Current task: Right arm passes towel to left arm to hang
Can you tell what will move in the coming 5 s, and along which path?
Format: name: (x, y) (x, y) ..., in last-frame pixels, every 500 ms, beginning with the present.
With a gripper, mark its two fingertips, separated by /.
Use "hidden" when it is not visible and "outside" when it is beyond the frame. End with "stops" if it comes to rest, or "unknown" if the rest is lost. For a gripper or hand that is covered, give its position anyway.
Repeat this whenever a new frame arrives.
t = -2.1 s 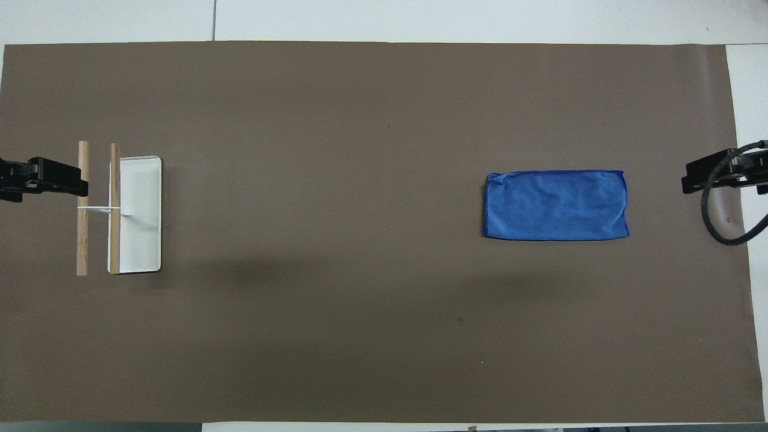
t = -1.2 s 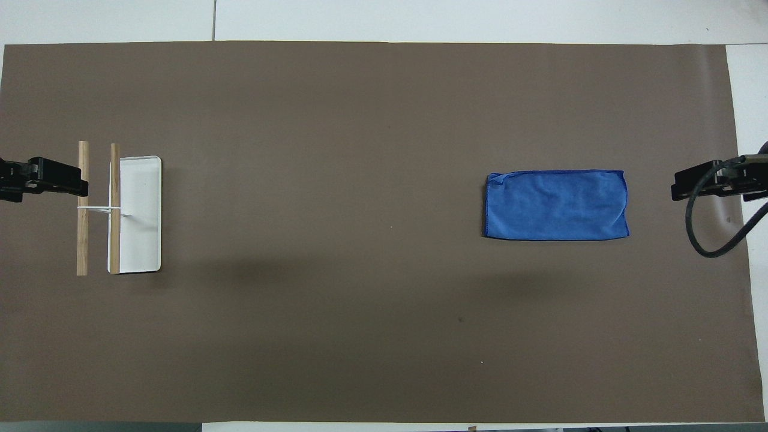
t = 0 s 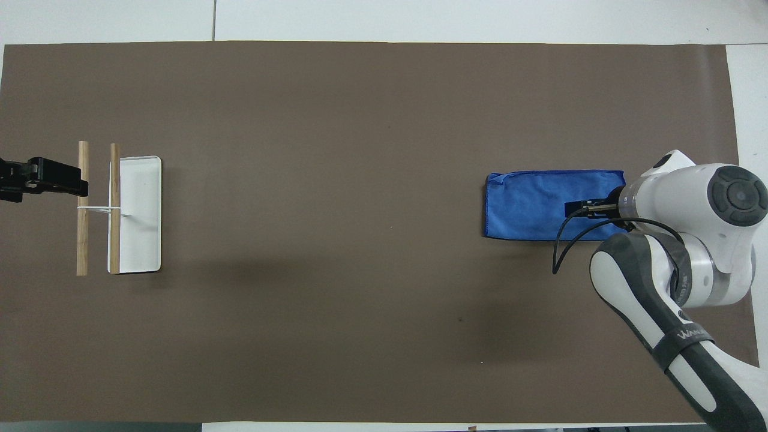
blue towel: (557, 205) (557, 205) (558, 203) (563, 199) (552, 177) (455, 159) (365, 145) (307, 146) (267, 161) (251, 167) (246, 166)
robot's left gripper: (80, 190)/(18, 197) (80, 190)/(18, 197) (80, 190)/(18, 197) (80, 190)/(18, 197) (80, 190)/(18, 197) (80, 190)/(18, 197) (80, 190)/(18, 197) (80, 190)/(18, 197) (85, 192)/(23, 198) (141, 178)/(88, 202) (192, 141)/(166, 192)
robot's right gripper: (614, 209)/(570, 211) (594, 197)/(553, 199) (573, 195)/(556, 196) (582, 190)/(575, 190) (579, 167)/(572, 166) (479, 144)/(472, 139) (374, 136)/(369, 129) (328, 130)/(325, 120) (284, 147)/(281, 138) (266, 158)/(263, 149) (267, 153)/(264, 144)

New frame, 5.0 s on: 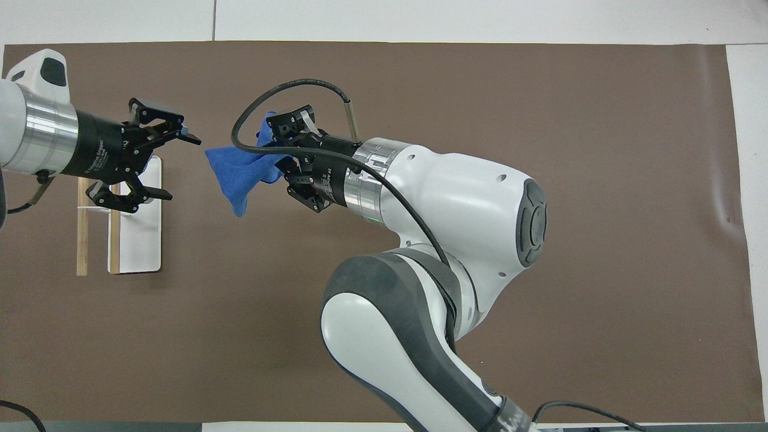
blue towel: (246, 166) (246, 166) (246, 166) (248, 166) (246, 163) (253, 170) (218, 177) (160, 178) (110, 178) (90, 185) (99, 192)
robot's left gripper: (193, 141)/(168, 192) (223, 138)/(217, 194) (243, 139)/(246, 194) (261, 152)/(262, 178) (253, 158)/(253, 160) (220, 157)/(220, 159) (170, 154)/(170, 156) (133, 162)/(133, 164) (54, 160)/(54, 162) (22, 175)/(23, 177) (26, 198)/(26, 200)
robot's right gripper: (267, 153)/(264, 144) (267, 153)/(264, 144) (267, 153)/(264, 144) (267, 153)/(265, 145) (269, 153)/(266, 145) (282, 162)/(267, 129) (403, 134)/(362, 101) (532, 136)/(482, 126) (657, 165)/(597, 159) (760, 189)/(686, 187) (752, 189)/(679, 187)

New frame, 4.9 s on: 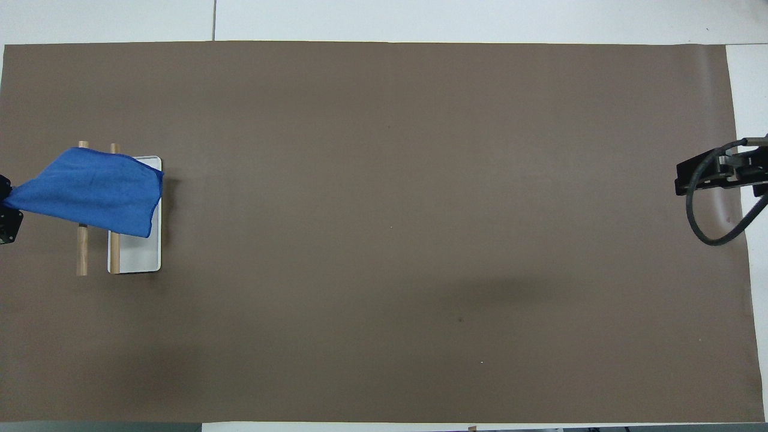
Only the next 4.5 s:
blue towel: (94, 192) (114, 192) stops
robot's left gripper: (21, 194)/(22, 195) (21, 193)/(32, 220) (5, 133)/(21, 188) (69, 113)/(51, 163) (102, 130)/(53, 159) (91, 163)/(28, 174) (91, 188)/(27, 192) stops
robot's right gripper: (756, 188)/(682, 187) (759, 190)/(688, 187) (757, 190)/(685, 187) (743, 193)/(672, 188) (733, 192)/(662, 188) stops

